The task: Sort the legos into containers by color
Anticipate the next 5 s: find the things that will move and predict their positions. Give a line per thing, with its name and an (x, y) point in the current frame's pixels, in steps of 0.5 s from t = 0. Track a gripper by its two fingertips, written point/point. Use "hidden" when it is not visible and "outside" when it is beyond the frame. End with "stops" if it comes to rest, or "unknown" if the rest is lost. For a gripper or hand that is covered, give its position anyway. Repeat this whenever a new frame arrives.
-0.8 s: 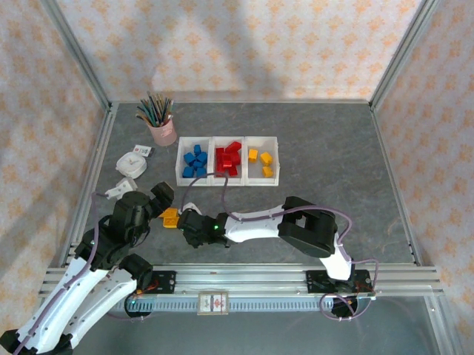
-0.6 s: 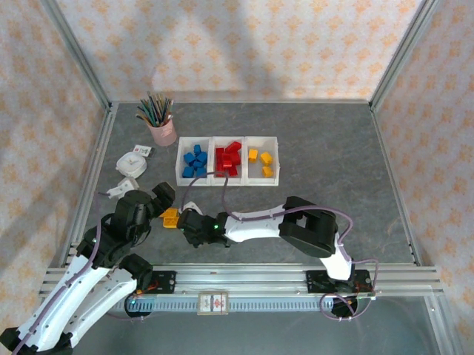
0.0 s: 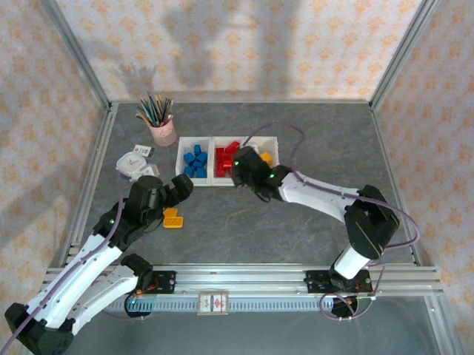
yellow lego brick: (173, 222) (173, 222) (173, 222) (173, 222) (173, 222) (171, 221) (170, 219) (187, 202) (217, 174) hidden (261, 155)
robot's left gripper: (164, 192)/(186, 180) (185, 181)/(206, 171) (187, 175)/(208, 166) (176, 176)/(197, 166) (152, 193)/(174, 179) (142, 201)/(163, 185) (140, 202)/(162, 185) (140, 202)/(162, 185) (147, 197)/(169, 182) (171, 181)/(194, 170) (175, 175)/(197, 165)
robot's right gripper: (236, 171)/(241, 171) (261, 152)/(267, 152) (255, 151)/(269, 151) (235, 172)/(253, 168) (193, 214)/(210, 202) (171, 228)/(185, 212) (170, 227)/(179, 215) (175, 224)/(179, 218) (204, 201)/(210, 197) (255, 154)/(262, 154) (257, 144)/(265, 144)

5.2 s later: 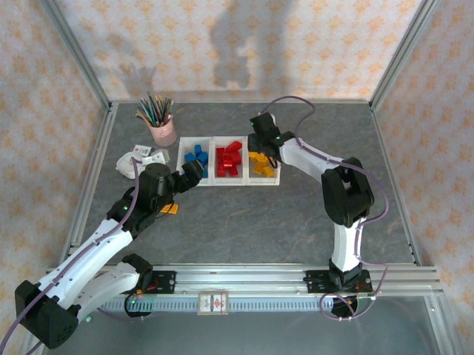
yellow lego brick: (169, 209) (168, 208) (167, 207) (167, 206) (166, 202) hidden hidden (253, 160) stops
robot's left gripper: (174, 175)/(196, 165) (165, 180)/(187, 169) (143, 194)/(165, 179) (132, 201)/(154, 183) (131, 201)/(153, 183) (132, 199)/(154, 182) (157, 181)/(180, 168) (172, 173)/(195, 163) (131, 164)/(156, 148) (123, 185)/(148, 174) (130, 168)/(156, 160)
robot's right gripper: (254, 143)/(267, 143) (226, 162)/(242, 158) (179, 204)/(195, 192) (164, 212)/(177, 197) (167, 209)/(172, 201) (176, 208)/(181, 203) (233, 159)/(239, 158) (253, 150)/(269, 150) (317, 140)/(342, 153) (332, 161)/(355, 172) (322, 163)/(347, 170)

